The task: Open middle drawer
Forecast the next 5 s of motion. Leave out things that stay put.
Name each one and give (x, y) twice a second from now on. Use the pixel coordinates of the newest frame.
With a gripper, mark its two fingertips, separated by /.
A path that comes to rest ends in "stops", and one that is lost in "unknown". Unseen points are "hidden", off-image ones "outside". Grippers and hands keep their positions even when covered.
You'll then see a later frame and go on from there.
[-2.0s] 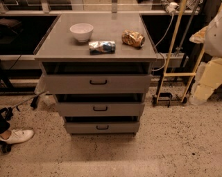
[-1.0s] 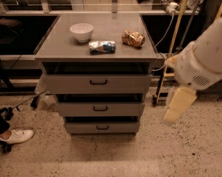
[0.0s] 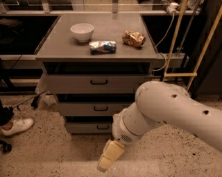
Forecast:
robot gripper: (101, 170)/(113, 117) (101, 168)/(114, 116) (95, 162)/(110, 110) (87, 156)/(102, 102) (85, 153)/(99, 100) (91, 153)/(104, 101) (103, 152)/(112, 105) (108, 151)/(112, 107) (108, 148)/(111, 105) (106, 136)/(103, 97) (105, 126)/(103, 90)

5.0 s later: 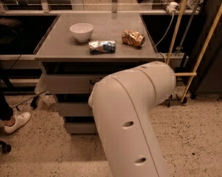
robot gripper: (105, 126)/(103, 90) (104, 123)/(102, 87) (108, 122)/(107, 87) (112, 122)/(112, 87) (112, 122)/(113, 87) (113, 122)/(116, 88) (118, 124)/(126, 92) (118, 125)/(129, 94) (120, 122)/(128, 97) (122, 116)/(127, 102) (123, 113)/(126, 105)

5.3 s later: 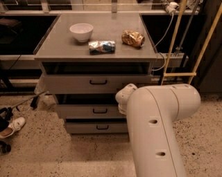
gray drawer with black handle: (100, 106) (100, 107) (100, 107) (100, 108) (100, 108) (100, 110) (100, 112) (100, 113) (100, 114) stops
robot gripper: (124, 110)/(125, 106) (124, 112)/(125, 108) (124, 112)/(125, 108) (124, 113)/(125, 109) (125, 115)/(125, 111) (125, 117)/(126, 113) (126, 121)/(127, 117) (127, 123)/(128, 118) (127, 125)/(129, 120) (127, 125)/(129, 121) (128, 127)/(129, 122)

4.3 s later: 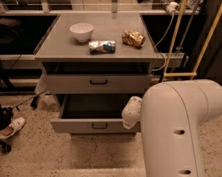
gray drawer with black handle: (100, 114) (100, 115) (100, 115) (100, 116) (100, 117) (100, 117) (99, 119) (99, 120) (99, 121) (99, 122) (99, 123)
robot gripper: (127, 125)/(129, 120) (128, 126)/(129, 122) (128, 128)/(129, 123) (129, 129)/(130, 125) (129, 130)/(130, 125) (129, 132)/(130, 127) (129, 135)/(130, 130) (129, 137)/(130, 132) (129, 139)/(130, 134) (129, 141)/(131, 136) (129, 143)/(131, 138)

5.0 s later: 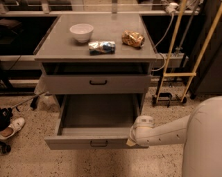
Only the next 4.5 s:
robot gripper: (129, 143)/(131, 138) (130, 144)/(131, 139) (130, 144)/(131, 139) (130, 145)/(131, 139) (129, 147)/(134, 133) (128, 151)/(139, 124) (128, 149)/(142, 116) (134, 143)/(150, 109) (147, 135)/(169, 100) (161, 128)/(189, 92)

